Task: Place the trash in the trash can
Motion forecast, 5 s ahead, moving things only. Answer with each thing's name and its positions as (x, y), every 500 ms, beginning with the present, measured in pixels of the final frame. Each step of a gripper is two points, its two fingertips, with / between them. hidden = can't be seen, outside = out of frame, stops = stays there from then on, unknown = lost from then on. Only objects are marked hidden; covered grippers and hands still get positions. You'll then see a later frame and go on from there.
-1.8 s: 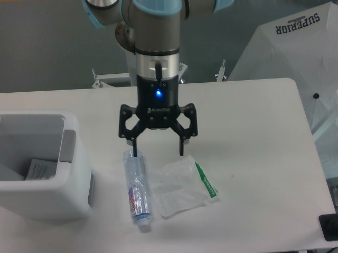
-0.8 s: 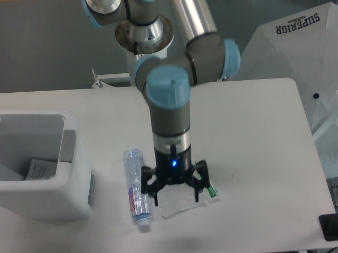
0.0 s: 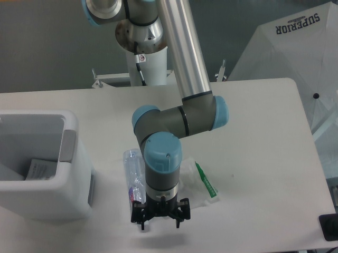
clear plastic bottle: (137, 187) (137, 187) (137, 187) (137, 187) (137, 187) (137, 187) (137, 187) (139, 186) (140, 182) (160, 172) (156, 157)
gripper: (178, 226)/(146, 228) (166, 227)/(135, 229) (161, 227)/(130, 229) (159, 228)/(131, 229) (156, 227)/(132, 229) (154, 227)/(134, 228) (153, 227)/(136, 228) (149, 227)/(136, 227) (150, 225)/(137, 226) (183, 212)/(167, 214) (197, 195)/(176, 200)

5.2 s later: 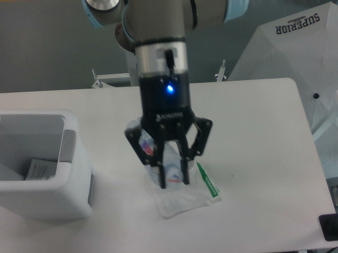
clear plastic bottle: (155, 150) (110, 140) (36, 130) (20, 141) (27, 162) (51, 160) (55, 161) stops
gripper: (187, 181)/(165, 184) (121, 167)/(96, 168) (32, 159)/(4, 156) outside outside (38, 194)/outside (179, 185)/(141, 193) (222, 168)/(192, 178) (230, 176)/(204, 187) (225, 180)/(199, 188) (222, 181)/(197, 188)

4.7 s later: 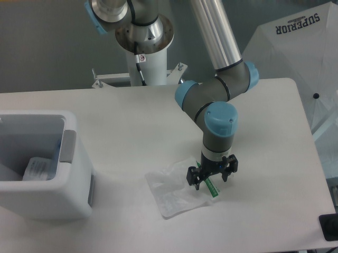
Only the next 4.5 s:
plastic bag with green strip: (183, 187) (183, 187) (182, 187) (186, 187) (191, 179) (145, 153) (65, 126) (29, 122) (32, 151) (34, 168)
gripper: (224, 180)/(198, 188) (218, 182)/(197, 188) (208, 183)/(201, 186) (208, 182)/(205, 183) (205, 164)/(201, 165) (165, 126)/(160, 126) (69, 98)/(63, 96) (21, 106)/(16, 104) (20, 126)/(15, 124) (44, 137)/(5, 118)

